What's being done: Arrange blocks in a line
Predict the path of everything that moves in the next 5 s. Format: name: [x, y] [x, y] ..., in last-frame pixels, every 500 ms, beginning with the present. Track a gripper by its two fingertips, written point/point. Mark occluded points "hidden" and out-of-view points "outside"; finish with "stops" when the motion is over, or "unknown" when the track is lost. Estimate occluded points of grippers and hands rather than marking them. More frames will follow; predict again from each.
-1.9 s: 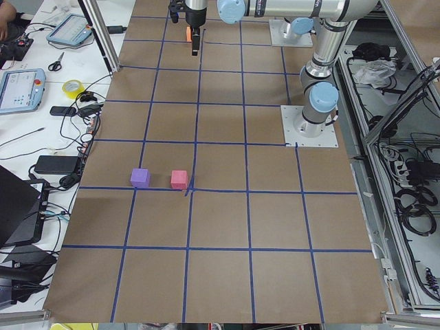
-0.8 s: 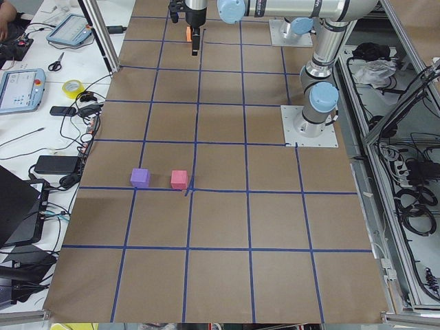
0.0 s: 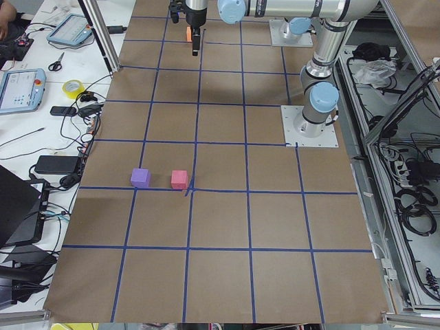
orange block: [191, 34] [191, 34] [191, 34] [190, 36] [187, 42] [186, 53] [187, 66] [188, 67] stops
robot's right gripper: [185, 16]/[186, 6] [184, 30]/[186, 21] [191, 37]/[193, 29] [190, 36]/[191, 31] [183, 38]/[184, 32] [185, 56]/[186, 51] [187, 69]/[187, 63] [187, 70]/[187, 64] [187, 71]/[188, 65] stops

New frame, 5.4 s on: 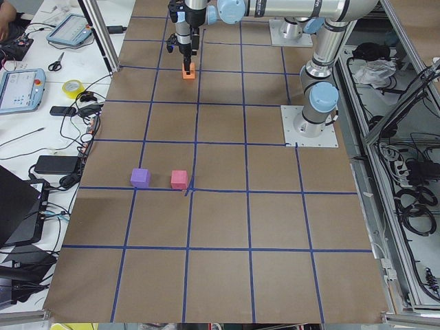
orange block: [188, 71] [188, 71] [188, 71] [188, 71] [188, 71] [188, 71] [188, 71] [188, 71] [188, 71] [189, 71] [182, 79]
robot's left gripper: [194, 56]/[192, 41] [193, 56]/[192, 42] [193, 56]/[192, 42] [193, 56]/[192, 42] [193, 56]/[192, 42] [189, 58]/[187, 44] [177, 58]/[177, 45] [180, 67]/[181, 56] [183, 76]/[185, 65] [184, 78]/[186, 68] [184, 75]/[184, 69]
robot's right gripper: [188, 74]/[190, 64] [185, 61]/[187, 51] [190, 20]/[191, 11] outside outside outside stops

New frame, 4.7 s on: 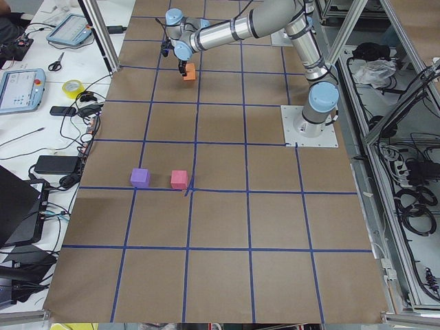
orange block: [189, 72] [175, 85] [161, 98] [156, 125] [157, 146] [159, 160] [161, 174] [162, 179] stops
robot's left gripper: [185, 77]/[185, 69] [179, 75]/[178, 69] [157, 97]/[156, 90] [150, 131]/[149, 123] [151, 157]/[152, 148] [151, 178]/[153, 169] [154, 181]/[157, 172] [155, 184]/[157, 175] [156, 185]/[158, 176] [156, 185]/[159, 175] [152, 179]/[157, 161]

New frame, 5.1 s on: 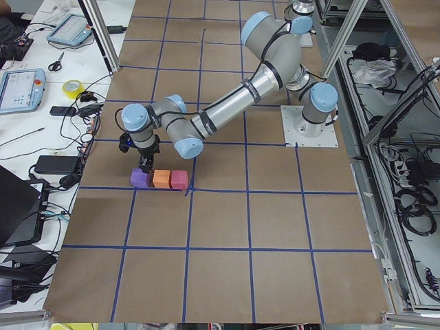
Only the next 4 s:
robot's left gripper: [152, 172]/[157, 154] [163, 150]/[168, 132] [179, 112]/[181, 95] [190, 84]/[192, 69] [199, 68]/[200, 53] [207, 61]/[207, 47] [212, 57]/[211, 43] stops

